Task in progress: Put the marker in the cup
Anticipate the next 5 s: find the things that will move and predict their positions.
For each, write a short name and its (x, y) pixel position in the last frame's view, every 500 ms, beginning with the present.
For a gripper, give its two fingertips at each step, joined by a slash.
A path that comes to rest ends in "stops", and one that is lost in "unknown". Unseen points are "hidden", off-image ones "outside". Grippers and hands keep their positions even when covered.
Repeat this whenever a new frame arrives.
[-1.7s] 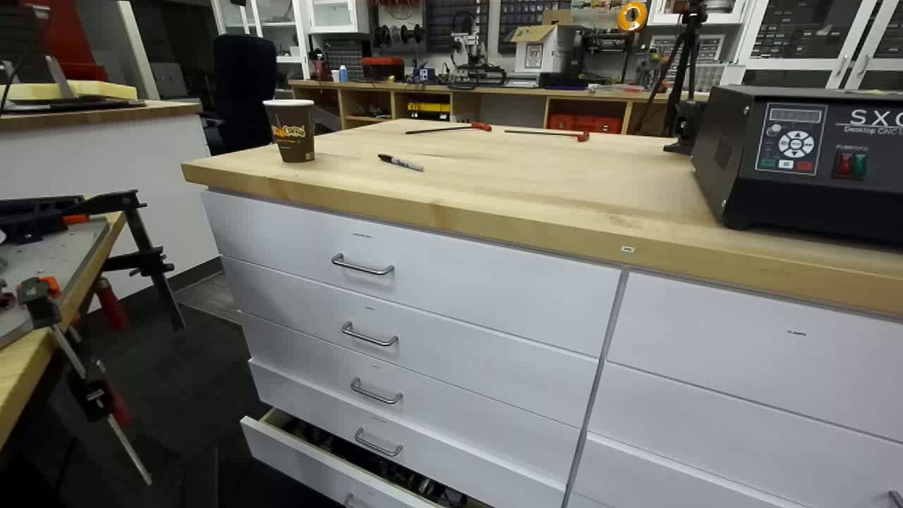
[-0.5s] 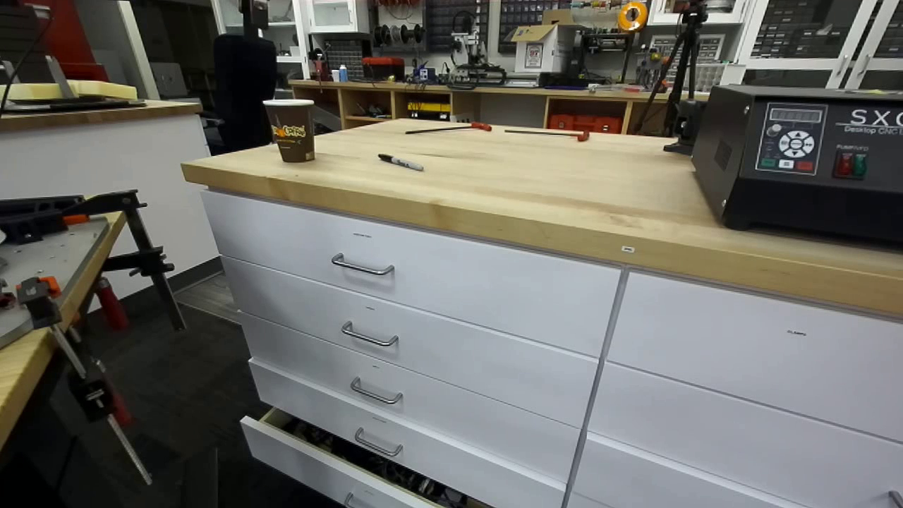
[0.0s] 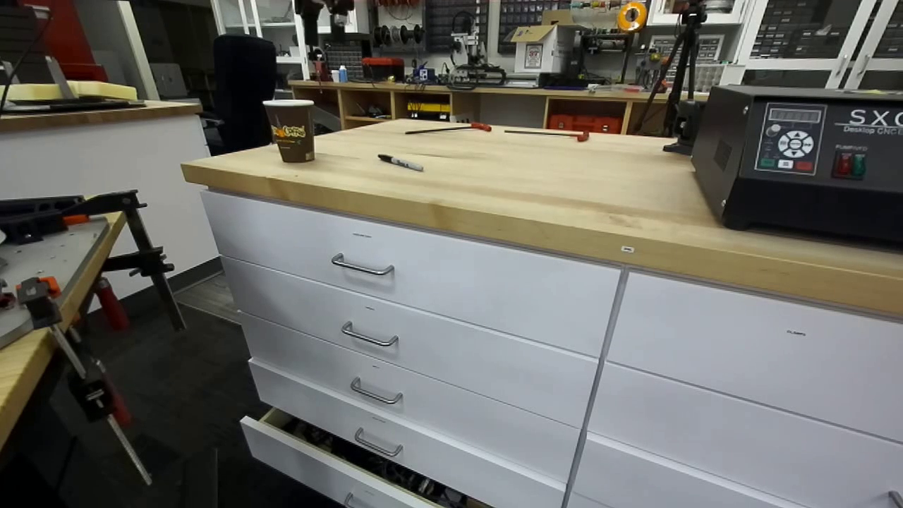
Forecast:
gripper: (339, 44)/(314, 46) (394, 68)/(353, 58) (374, 84)/(326, 68) (384, 87)/(336, 81) (397, 86)/(350, 85) (407, 99)/(360, 100) (417, 127)/(373, 136) (406, 141)/(366, 157) (403, 147)/(365, 163) (398, 149)/(361, 160) (404, 156)/(385, 161)

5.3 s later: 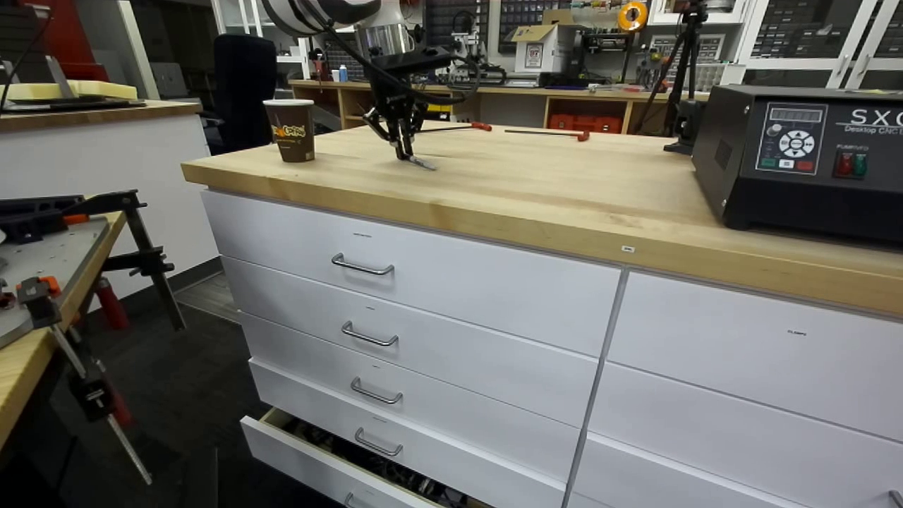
grey marker with black cap: (416, 161) (436, 148) (432, 126) (418, 81) (388, 41) (339, 46) (295, 54) (290, 78) (294, 88) (308, 86) (319, 78)
gripper: (408, 156)/(400, 159) (426, 148)/(421, 150) (426, 128)/(421, 130) (420, 87)/(414, 88) (398, 44)/(391, 46) (325, 31)/(319, 32) (307, 49)/(301, 50) (300, 73)/(294, 74) (308, 83)/(302, 85) (321, 81)/(316, 83) (336, 71)/(330, 73)

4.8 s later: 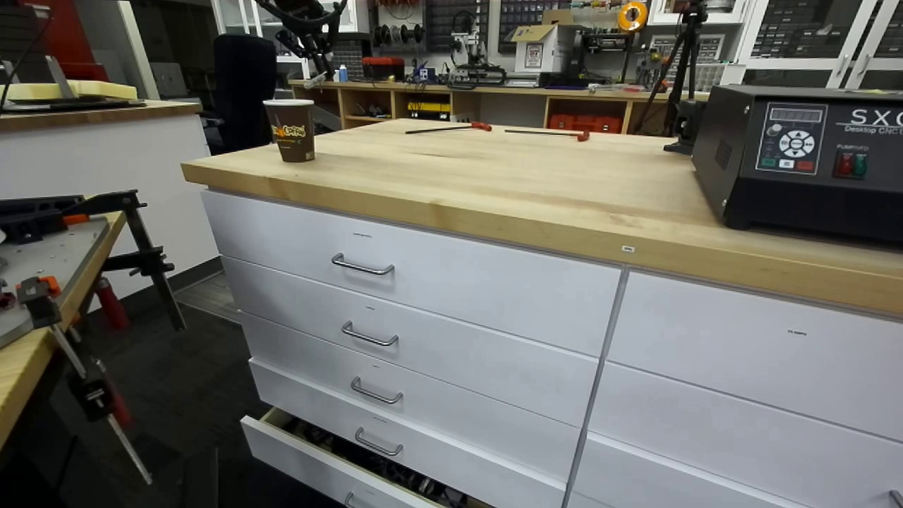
grey marker with black cap: (317, 80) (321, 74) (317, 71) (312, 66) (308, 54) (297, 56) (289, 59) (286, 67) (288, 82) (292, 95) (294, 108)
gripper: (331, 75)/(325, 77) (338, 67)/(333, 69) (335, 65)/(330, 67) (335, 62)/(331, 63) (332, 45)/(328, 47) (322, 46)/(318, 48) (317, 49)/(313, 51) (314, 58)/(310, 60) (314, 73)/(310, 74) (315, 91)/(311, 92) (321, 92)/(316, 93)

